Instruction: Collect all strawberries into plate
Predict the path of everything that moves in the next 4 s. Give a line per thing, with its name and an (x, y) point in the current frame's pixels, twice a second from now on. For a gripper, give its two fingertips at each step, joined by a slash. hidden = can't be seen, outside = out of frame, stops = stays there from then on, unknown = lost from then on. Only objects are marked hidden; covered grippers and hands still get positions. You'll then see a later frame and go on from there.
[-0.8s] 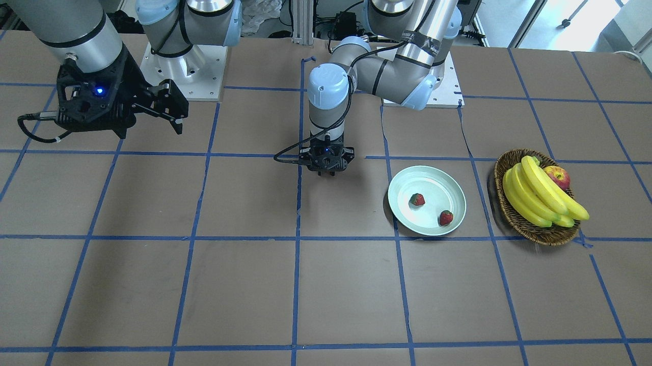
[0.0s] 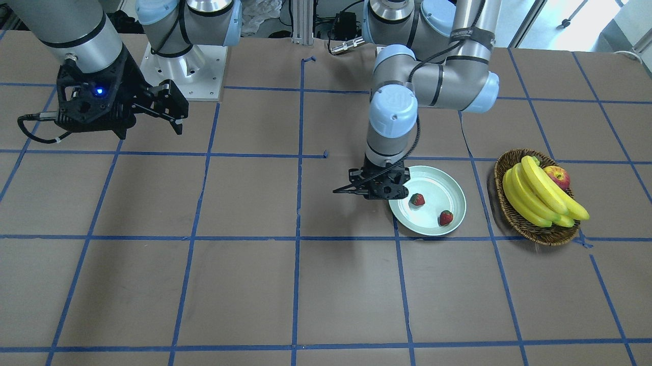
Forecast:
robot's left gripper: (400, 197)/(388, 198) (425, 201)/(412, 201) (447, 206)/(410, 205) (472, 180)/(426, 178) (463, 157)/(413, 155) (439, 161)/(390, 159) (444, 146)/(393, 139) stops
robot's right gripper: (179, 131)/(128, 135) (180, 131)/(129, 136) (180, 131)/(129, 136) (180, 132)/(129, 136) (177, 133)/(125, 137) (152, 144)/(95, 145) (154, 139)/(95, 141) (157, 135)/(99, 137) (160, 131)/(102, 133)

